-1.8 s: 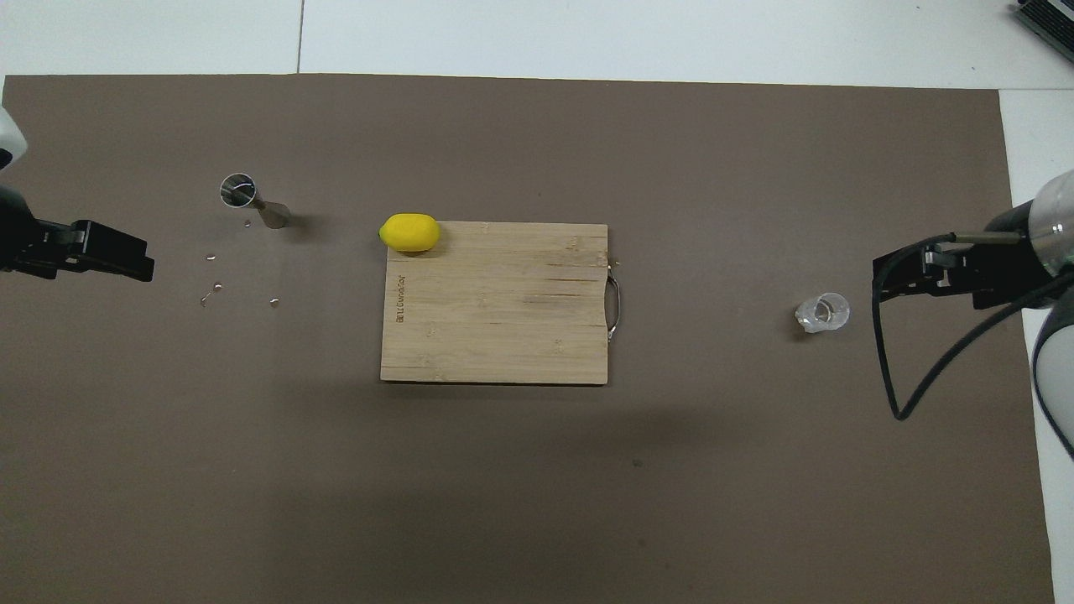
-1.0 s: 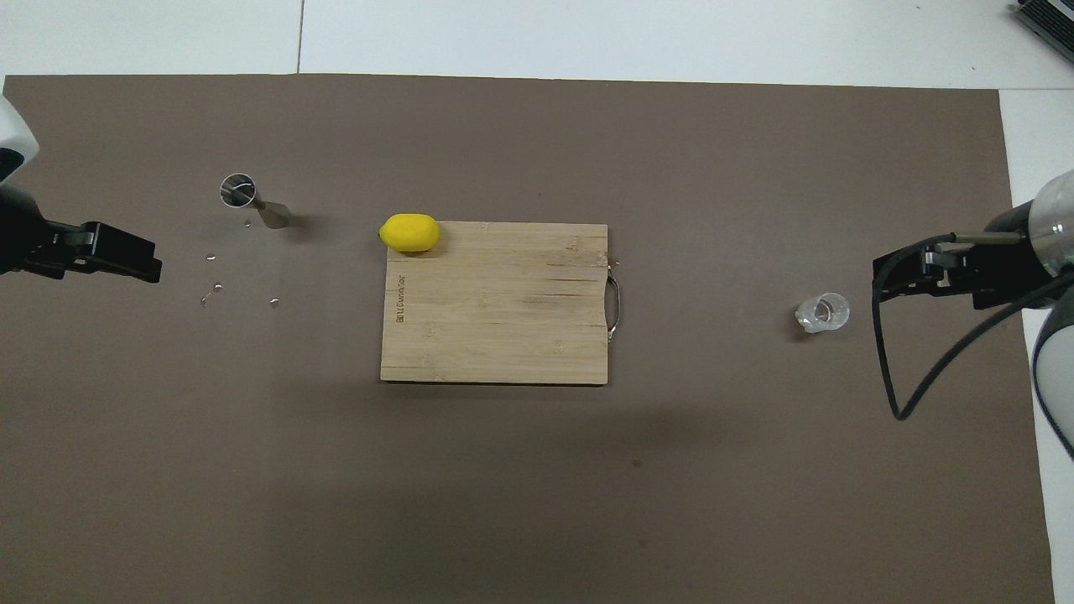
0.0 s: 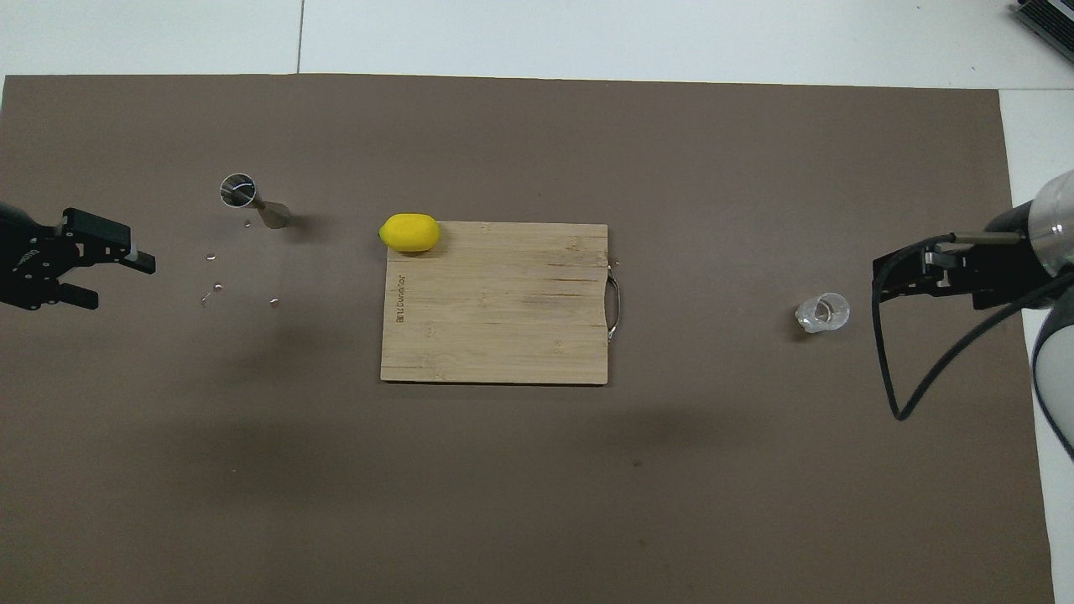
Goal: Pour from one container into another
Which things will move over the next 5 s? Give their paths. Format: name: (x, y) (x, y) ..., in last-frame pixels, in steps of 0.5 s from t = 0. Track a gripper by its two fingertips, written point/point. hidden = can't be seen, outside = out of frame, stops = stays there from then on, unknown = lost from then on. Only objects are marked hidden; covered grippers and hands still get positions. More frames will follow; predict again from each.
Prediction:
robot's left gripper: (142, 269)/(85, 300) (152, 257)/(143, 325) (145, 225)/(173, 281) (161, 203)/(194, 251) (197, 188)/(234, 232) (209, 184)/(248, 225) (214, 182)/(251, 220) (218, 182)/(254, 217) (221, 181)/(253, 212) (220, 178)/(252, 209) (227, 179)/(249, 201)

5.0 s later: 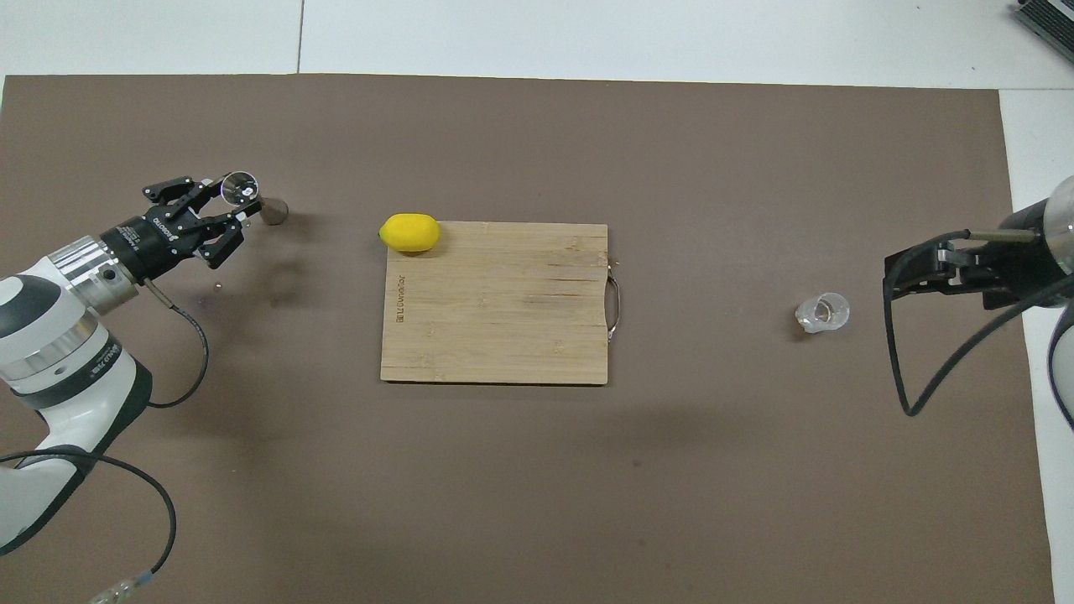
metal jigger: (255, 198) (286, 170) (404, 182) (506, 218) (538, 236) (559, 254) (559, 266) stops
robot's left gripper: (227, 179)/(249, 201) (258, 149)/(277, 177) (381, 157)/(394, 190) (492, 193)/(505, 226) (548, 226)/(564, 256) (552, 242)/(568, 271) (544, 239)/(566, 279) (538, 221)/(571, 278) (497, 196)/(524, 262) (373, 157)/(386, 231) (278, 141)/(260, 212)
robot's right gripper: (985, 297)/(891, 289) (985, 297)/(891, 289) (986, 297)/(891, 289) (986, 297)/(891, 289) (981, 298)/(893, 289) (993, 309)/(904, 278) (988, 312)/(924, 253) (948, 310)/(916, 244) (913, 322)/(898, 260) (877, 342)/(866, 284) (844, 352)/(837, 296)

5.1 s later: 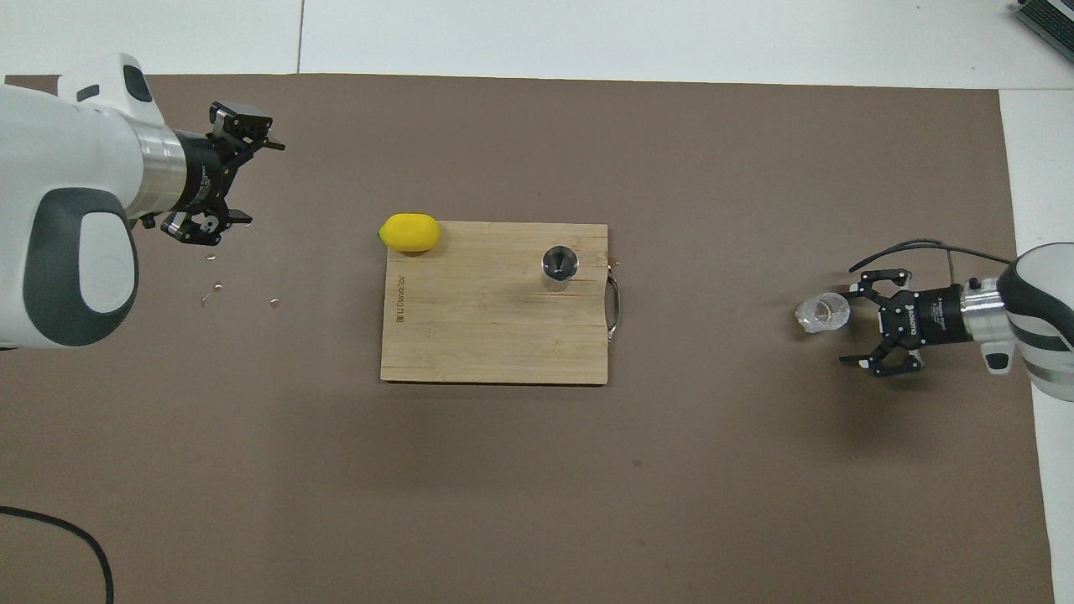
small clear glass: (822, 314) (822, 314) (822, 315) (819, 294) (740, 254) (680, 228) (632, 224) (607, 226) (596, 240) hidden hidden
robot's left gripper: (269, 145)/(240, 213) (222, 210)/(151, 246) (179, 277)/(93, 284) (159, 290)/(68, 295) (144, 298)/(49, 303) stops
robot's right gripper: (841, 355)/(833, 299) (822, 349)/(815, 292) (814, 336)/(810, 300) (810, 309)/(808, 277) (732, 271)/(735, 239) (674, 250)/(681, 218) (630, 246)/(637, 212) (609, 249)/(613, 214) (605, 261)/(605, 226) (605, 268)/(601, 232) (602, 267)/(595, 231)

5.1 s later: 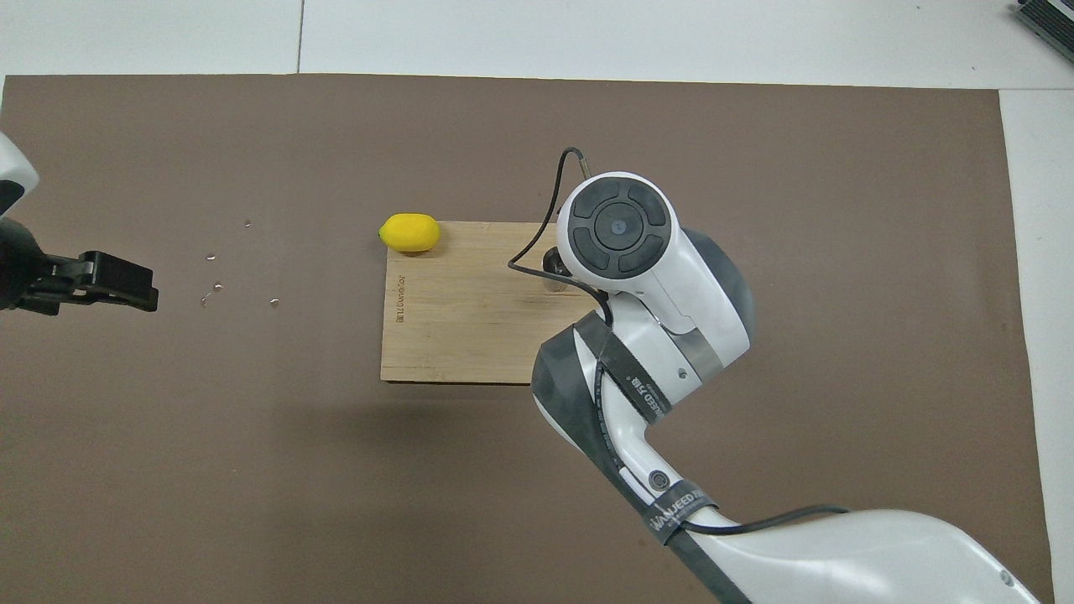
small clear glass: hidden hidden hidden hidden hidden hidden hidden hidden (604, 227) (658, 224) (750, 255)
robot's right gripper: (603, 265)/(596, 229) (600, 265)/(589, 230) (607, 263)/(593, 229) (604, 264)/(589, 231) (608, 260)/(593, 227) (607, 259)/(592, 225) (610, 257)/(595, 224) (605, 258)/(594, 222) (614, 247)/(611, 210) (671, 240)/(671, 205) (746, 273)/(746, 242)

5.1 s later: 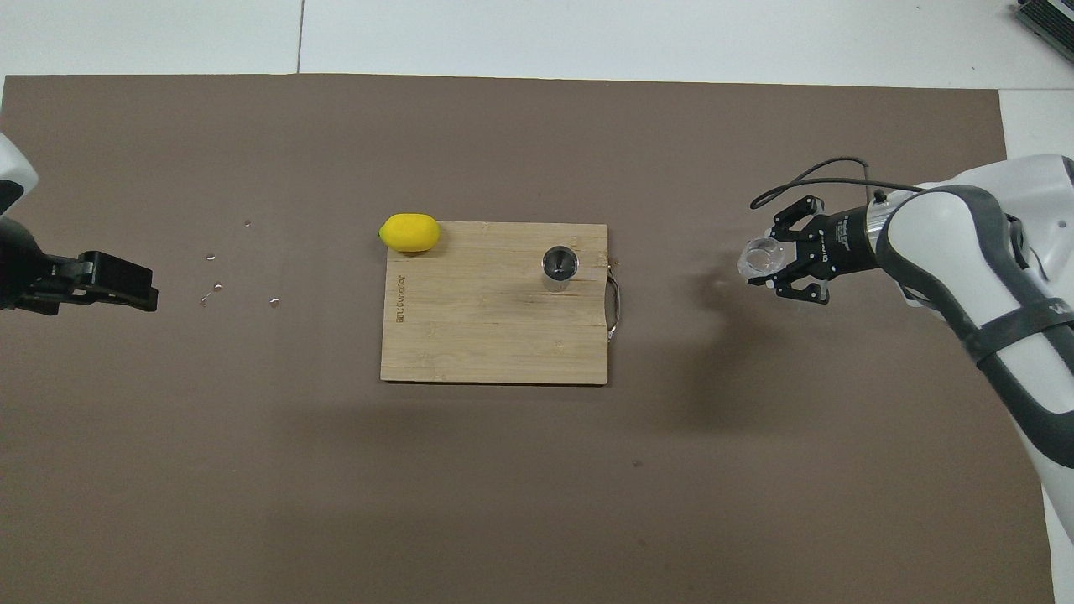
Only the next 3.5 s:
small clear glass: (762, 258) (782, 290) (788, 308) stops
robot's right gripper: (752, 278)/(751, 246) (780, 308)/(777, 278) (780, 326)/(776, 294) (807, 338)/(801, 281) (865, 346)/(843, 289) (869, 340)/(814, 300) (864, 322)/(795, 294) (910, 300)/(830, 274)

